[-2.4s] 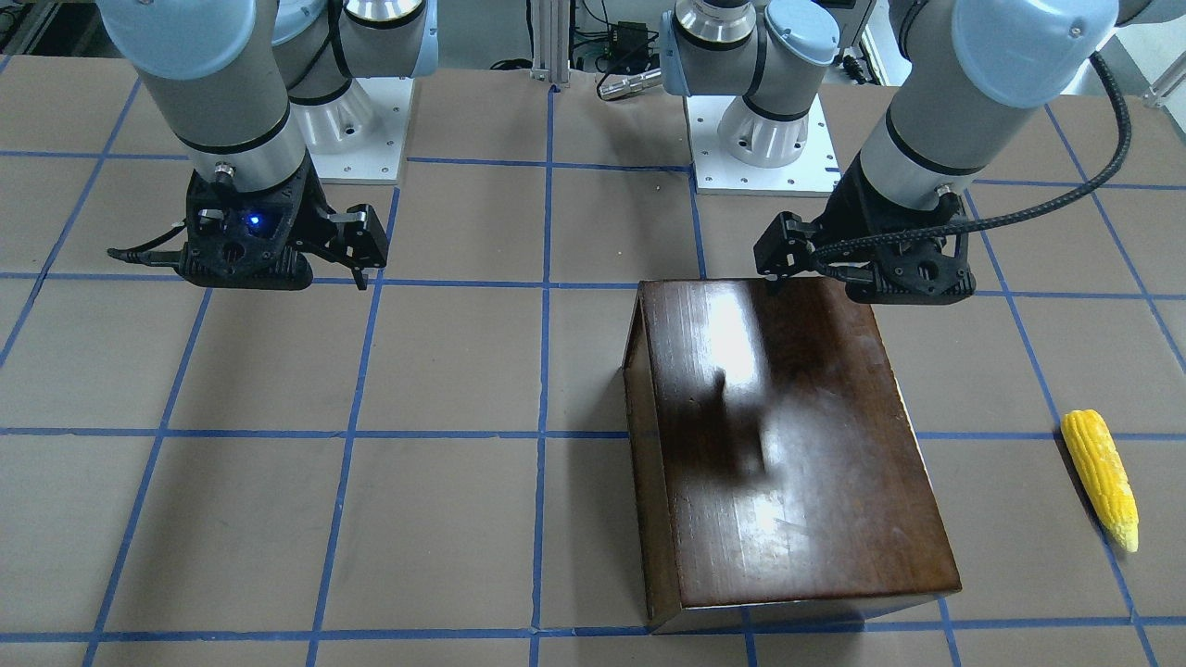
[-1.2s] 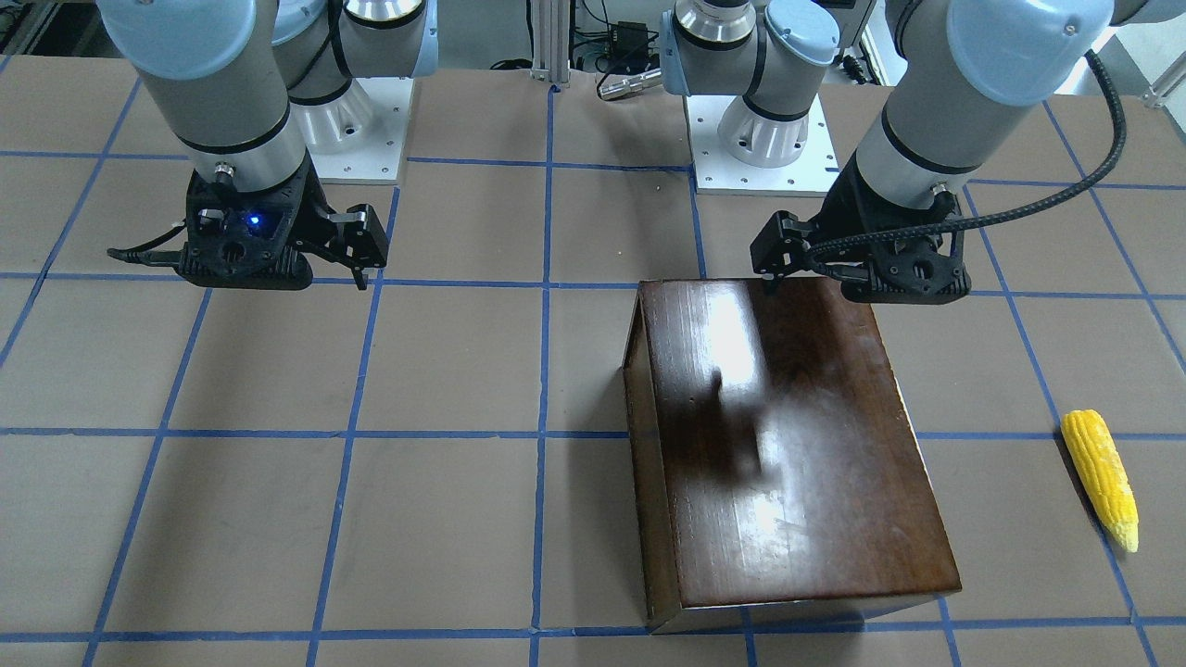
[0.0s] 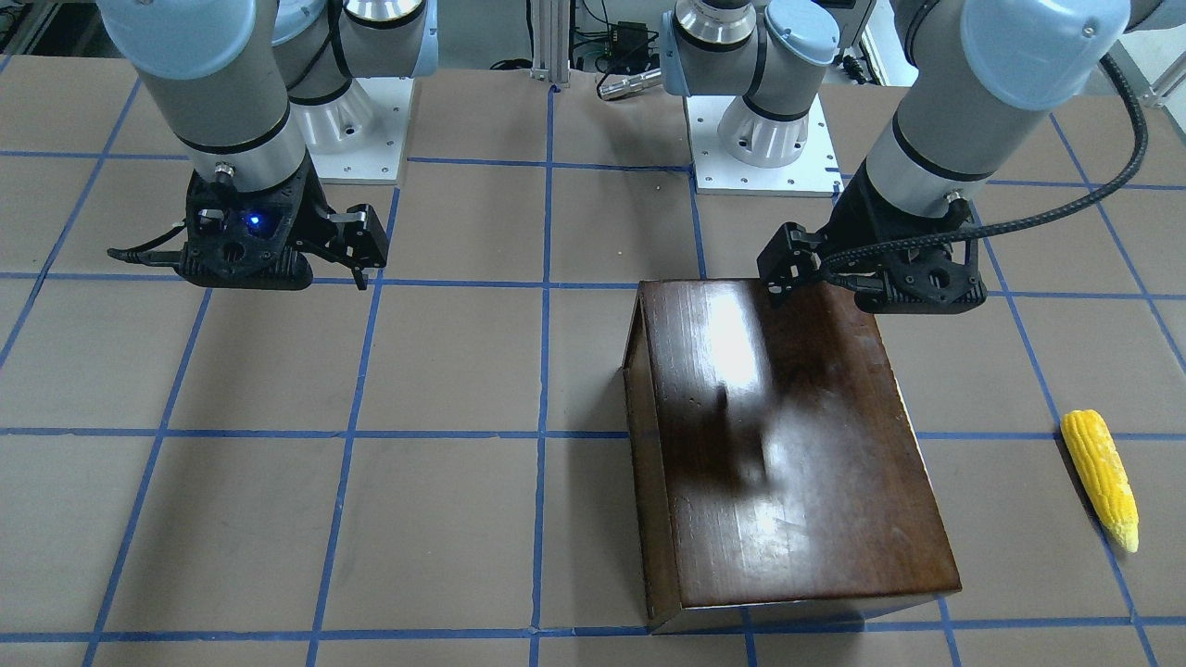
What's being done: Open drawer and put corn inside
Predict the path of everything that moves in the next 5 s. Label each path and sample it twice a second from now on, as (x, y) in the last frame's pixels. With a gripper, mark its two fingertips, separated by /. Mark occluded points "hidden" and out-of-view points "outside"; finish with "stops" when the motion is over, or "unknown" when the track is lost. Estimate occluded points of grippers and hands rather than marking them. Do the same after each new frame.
robot's left gripper: (859, 301)/(774, 301) (873, 300)/(787, 301) (950, 309)/(867, 318) (1040, 337)/(957, 339) (1062, 376)/(983, 368) (1034, 416)/(962, 403) (995, 435)/(931, 421) (976, 444)/(915, 430) (965, 448)/(906, 435) (951, 449)/(895, 436) (936, 444)/(882, 432)

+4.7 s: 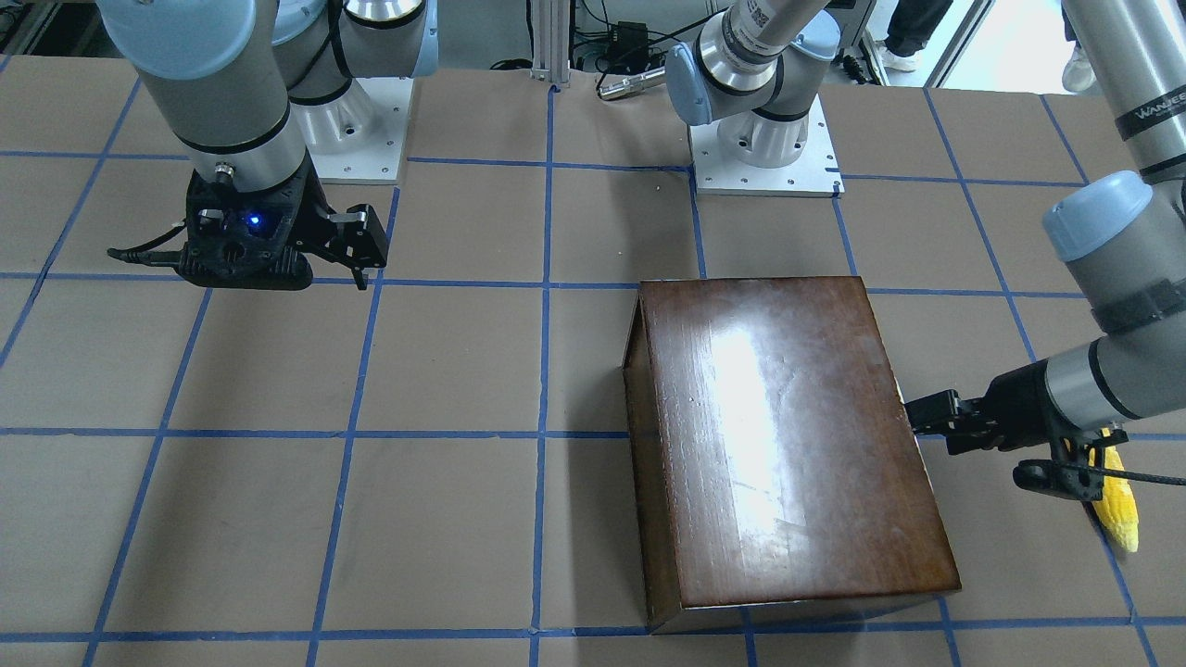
light wooden drawer with dark front: hidden hidden hidden hidden (871, 441) (885, 441) (901, 441) (918, 441) (927, 442) (934, 442) (938, 443)
robot's left gripper: (942, 446)/(888, 433) (936, 444)/(882, 431) (946, 445)/(893, 432) (969, 446)/(917, 432) (983, 445)/(932, 431) (1007, 452)/(954, 436) (1032, 453)/(980, 436) (1047, 456)/(993, 438) (1061, 457)/(1004, 438) (1069, 458)/(1011, 438) (1082, 450)/(1022, 430)

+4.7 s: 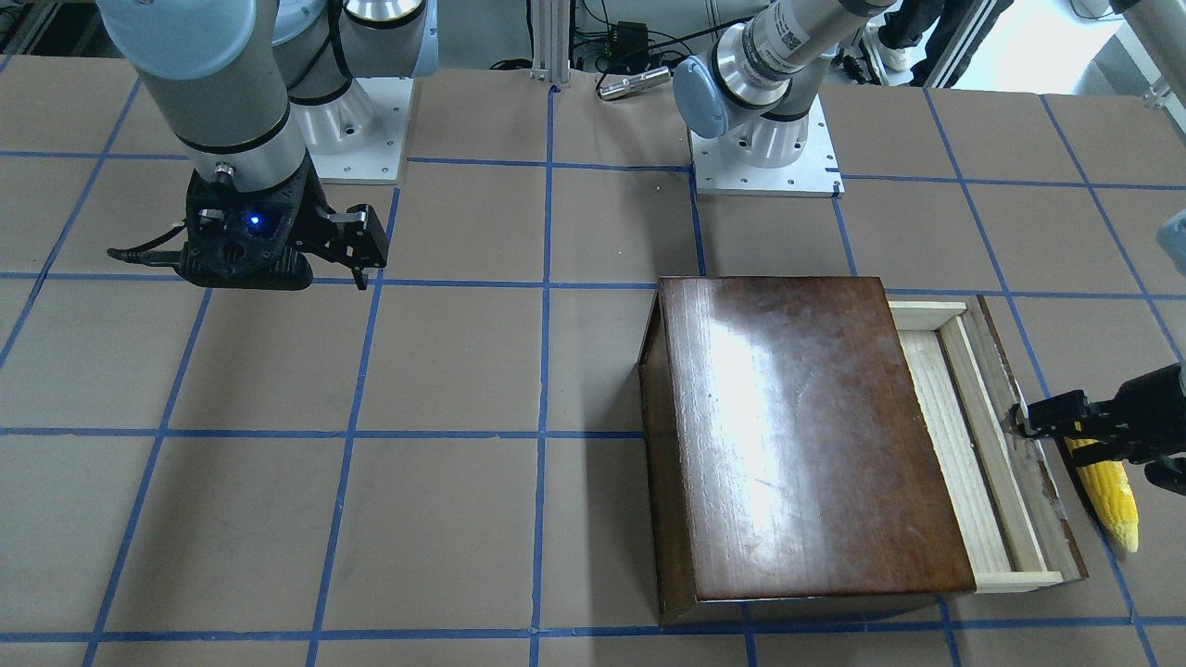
yellow corn cob: (1101, 478) (1101, 478) (1101, 478) (1101, 478) (1101, 478) (1101, 478) (1101, 478) (1112, 471) (1125, 464) (1132, 457) (1099, 452)
robot's left gripper: (1073, 456)/(1014, 436) (1106, 441)/(1043, 422) outside/(1134, 411) outside/(1133, 432) (1179, 444)/(1114, 446) (1145, 453)/(1086, 455) (1132, 471)/(1073, 473) (1121, 473)/(1069, 475) (1114, 467)/(1089, 468) (1137, 447)/(1119, 448) (1160, 429)/(1141, 429)

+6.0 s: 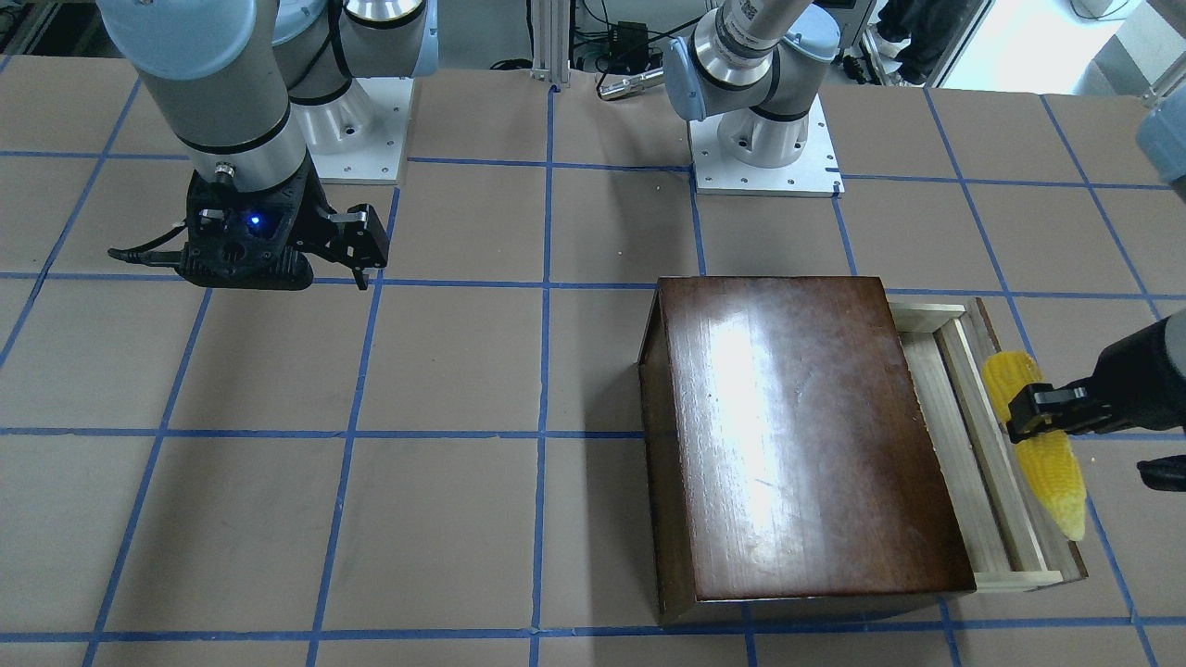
yellow corn cob: (1036, 443) (997, 452) (969, 458) (963, 460) stops
robot's left gripper: (1029, 434)/(1007, 433) (981, 446)/(961, 445) (960, 449)/(941, 449) (960, 452)/(925, 451) (985, 444)/(925, 442) (1010, 423)/(938, 420) (1068, 393)/(983, 392) (971, 356)/(877, 355) (865, 320)/(772, 312) (842, 297)/(754, 288) (833, 289)/(749, 281)

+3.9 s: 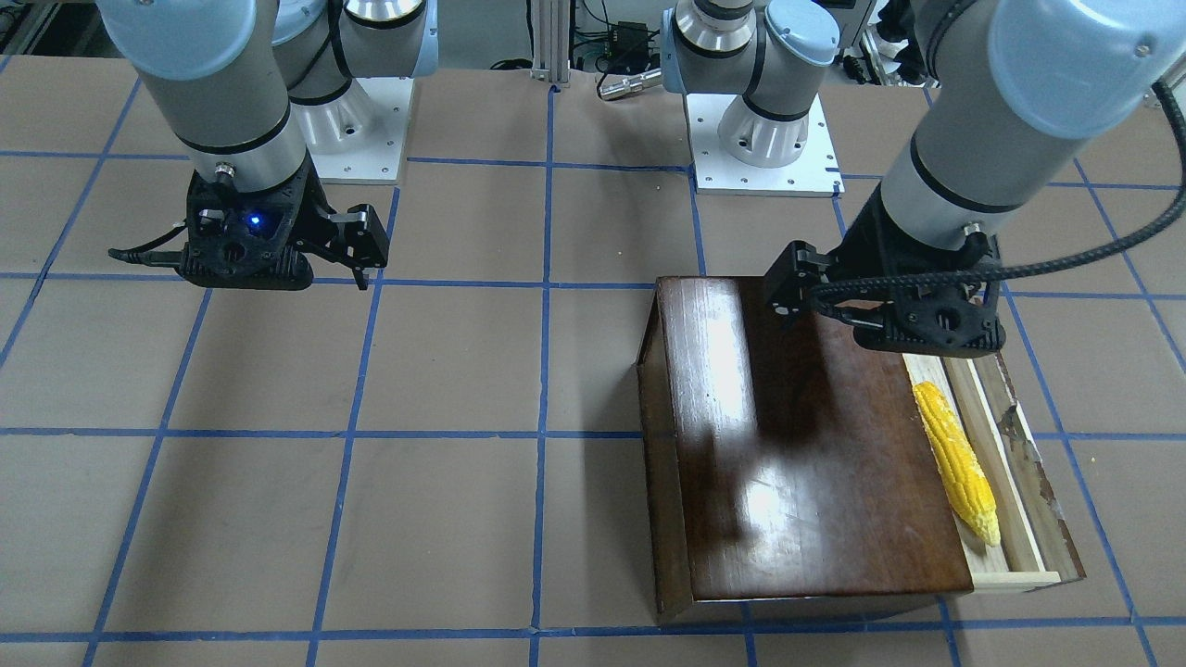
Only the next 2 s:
robot's left gripper: (879, 329)/(785, 322) (844, 300)/(756, 291) (833, 294)/(748, 287) (836, 276)/(751, 268) (837, 275)/(752, 268)

